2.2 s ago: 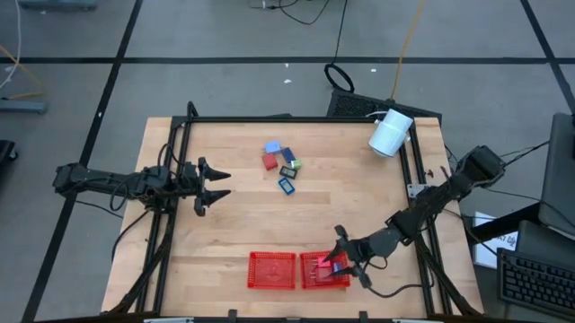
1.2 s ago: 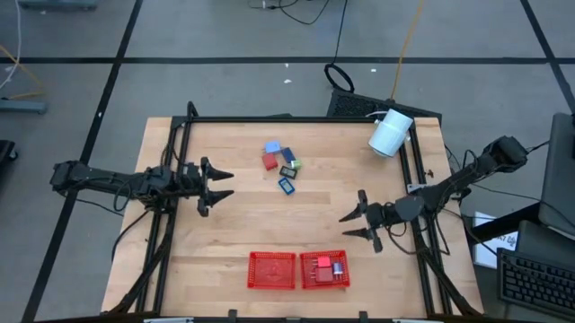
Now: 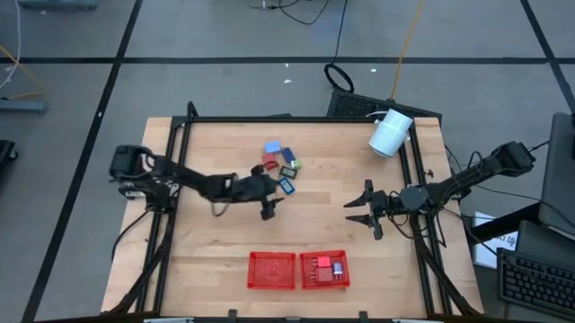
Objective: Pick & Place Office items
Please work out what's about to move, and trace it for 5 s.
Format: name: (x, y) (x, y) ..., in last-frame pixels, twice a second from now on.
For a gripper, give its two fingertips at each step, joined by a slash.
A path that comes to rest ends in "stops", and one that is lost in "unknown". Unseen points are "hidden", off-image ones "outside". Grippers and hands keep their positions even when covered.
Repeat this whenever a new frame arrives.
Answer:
blue rectangular stamp with label: (287, 186) (287, 186) (287, 186) (290, 186) (283, 192) (276, 197) (276, 197) (277, 197) (277, 197) (278, 207) (269, 209)
robot's left gripper: (281, 182)/(285, 197) (283, 178)/(286, 192) (284, 178)/(286, 192) (284, 184)/(286, 198) (275, 195)/(279, 207) (275, 186)/(276, 201) (274, 189)/(275, 203) (274, 193)/(275, 203) (275, 194)/(275, 202) (277, 203)/(277, 212) (271, 207)/(270, 217)

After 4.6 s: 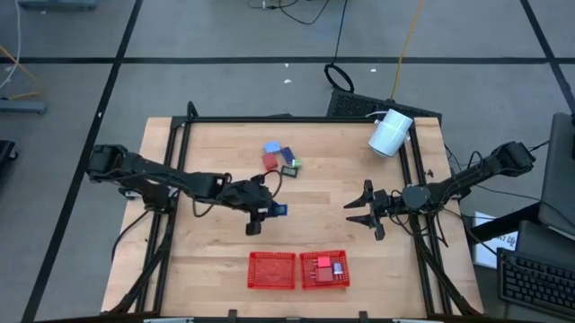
blue rectangular stamp with label: (279, 210) (267, 209) (257, 211) (255, 223) (257, 236) (262, 250) (267, 264) (268, 266) (268, 268) stops
robot's left gripper: (278, 206)/(277, 215) (268, 205)/(267, 215) (255, 208)/(253, 217) (253, 220)/(252, 229) (260, 236)/(259, 246) (266, 255)/(265, 265) (265, 259)/(264, 269) (265, 260)/(264, 271) (265, 259)/(264, 273) (263, 261)/(262, 277) (273, 233)/(271, 252)
robot's right gripper: (346, 217)/(344, 208) (349, 219)/(347, 209) (354, 218)/(352, 208) (360, 216)/(357, 206) stops

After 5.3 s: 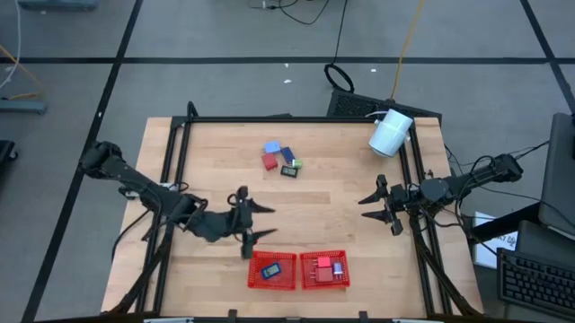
red square stamp: (270, 161) (270, 161) (270, 161) hidden hidden (259, 177) hidden hidden hidden hidden hidden
robot's left gripper: (276, 208)/(279, 226) (276, 170)/(283, 184) (262, 144)/(272, 152) (263, 151)/(273, 157) (276, 156)/(285, 162) (276, 171)/(285, 177) (254, 172)/(264, 178) (247, 173)/(259, 177) (248, 173)/(263, 178) (250, 168)/(260, 181) (261, 157)/(266, 174)

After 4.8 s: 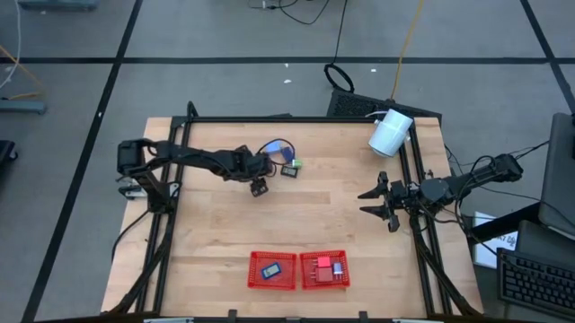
red square stamp: hidden hidden hidden (267, 169) (272, 175) (272, 175) (278, 176) (277, 178) (278, 185) (287, 195) (303, 203)
robot's left gripper: (254, 161)/(261, 177) (264, 163)/(266, 179) (262, 165)/(265, 180) (263, 169)/(265, 175) (268, 179)/(269, 185) (270, 174)/(272, 180) (280, 175)/(281, 182) (279, 178)/(280, 185) (281, 184)/(281, 191) (287, 192)/(287, 199) (307, 203)/(306, 210)
robot's right gripper: (360, 208)/(359, 198) (360, 208)/(358, 198) (360, 208)/(358, 198) (360, 208)/(358, 198) (360, 208)/(358, 198) (359, 208)/(357, 199) (355, 200)/(355, 191) (343, 195)/(344, 186) (325, 196)/(325, 186) (316, 197)/(318, 183) (312, 204)/(313, 189)

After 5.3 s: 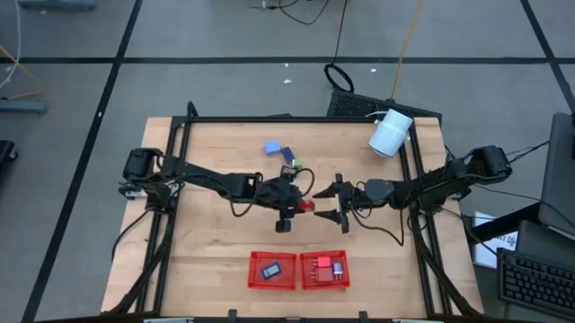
red square stamp: (305, 205) (305, 205) (305, 205) (305, 205) (305, 205) (307, 205) (308, 206) (310, 207) (312, 208) (312, 209) (315, 226)
robot's left gripper: (305, 202)/(305, 210) (305, 201)/(305, 208) (305, 201)/(305, 209) (305, 202)/(305, 209) (305, 201)/(305, 210) (307, 198)/(306, 210) (300, 199)/(297, 214) (264, 180)/(264, 195) (238, 174)/(239, 186) (231, 167)/(234, 180) (231, 167)/(234, 177)
robot's right gripper: (314, 211)/(313, 196) (307, 214)/(306, 199) (305, 213)/(305, 200) (305, 210)/(305, 202) (305, 210)/(305, 203) (307, 210)/(307, 203) (310, 209)/(310, 202) (313, 211)/(313, 204) (314, 211)/(313, 204) (314, 211)/(313, 204) (317, 226)/(316, 219)

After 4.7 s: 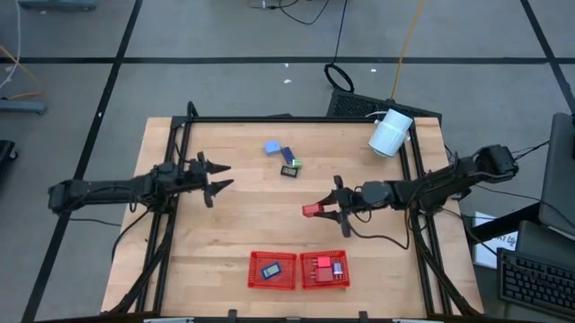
red square stamp: (313, 210) (317, 237) (315, 265) (315, 263) (314, 262) (312, 264) stops
robot's right gripper: (314, 213)/(314, 206) (319, 240)/(317, 233) (318, 269)/(316, 261) (318, 264)/(317, 257) (318, 264)/(317, 257) (319, 265)/(317, 255) (320, 271)/(317, 262) (324, 278)/(321, 269) (318, 266)/(316, 258) (325, 280)/(322, 272) (335, 290)/(330, 282)

